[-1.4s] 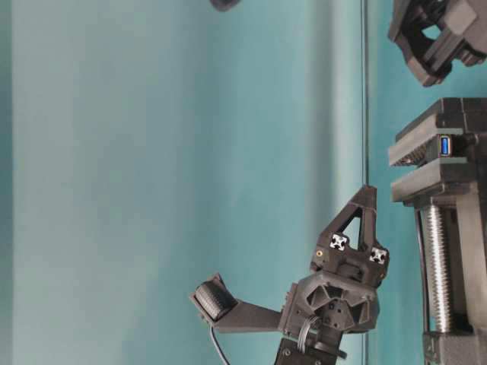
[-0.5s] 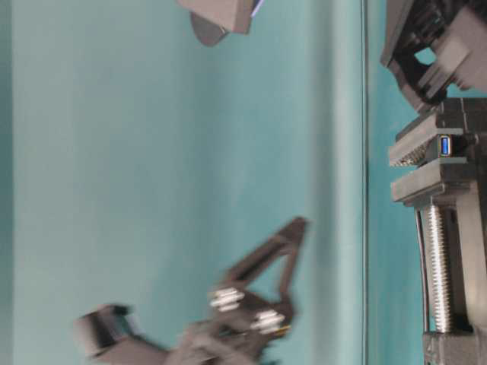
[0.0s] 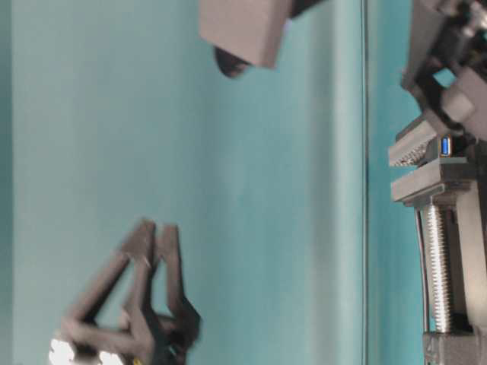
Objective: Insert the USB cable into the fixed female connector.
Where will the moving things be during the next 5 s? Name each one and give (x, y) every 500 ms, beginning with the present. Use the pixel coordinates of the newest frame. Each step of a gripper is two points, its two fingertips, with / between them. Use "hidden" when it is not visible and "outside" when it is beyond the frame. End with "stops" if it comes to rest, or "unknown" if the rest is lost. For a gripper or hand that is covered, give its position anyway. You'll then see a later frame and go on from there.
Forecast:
right gripper: (444, 136)/(459, 133) outside outside outside outside outside (439, 113)/(449, 110) (444, 84)/(452, 81) outside outside outside

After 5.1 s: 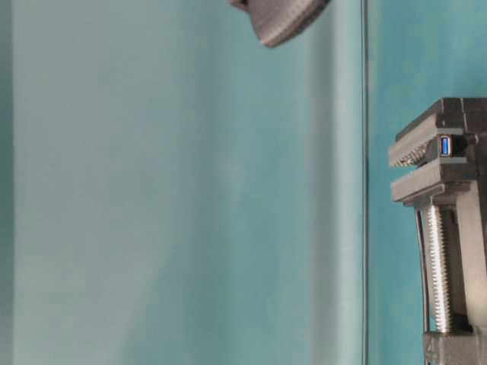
right gripper: outside outside outside (466, 139)/(466, 128) (462, 149)/(462, 138) (461, 154)/(461, 142) (455, 153)/(455, 142) (453, 154)/(453, 142) (454, 154)/(454, 143) (452, 153)/(452, 141) (450, 153)/(450, 141)

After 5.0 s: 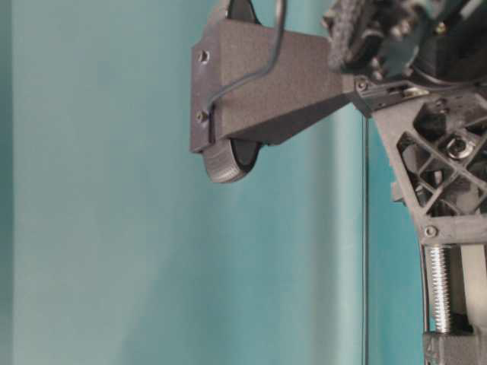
right gripper: (450, 153)/(450, 141) (449, 153)/(449, 141) (447, 152)/(447, 141) (447, 152)/(447, 141) (446, 152)/(446, 141) (446, 152)/(446, 141) (446, 152)/(446, 140) (446, 152)/(446, 140) (447, 151)/(447, 140) (445, 151)/(445, 139) (440, 157)/(439, 133)

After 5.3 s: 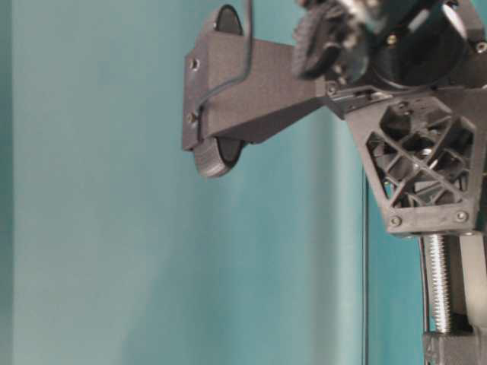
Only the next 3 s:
right gripper: (432, 161)/(430, 123) (419, 158)/(419, 109) (449, 143)/(443, 91) (441, 119)/(429, 72) (435, 100)/(417, 57) outside outside

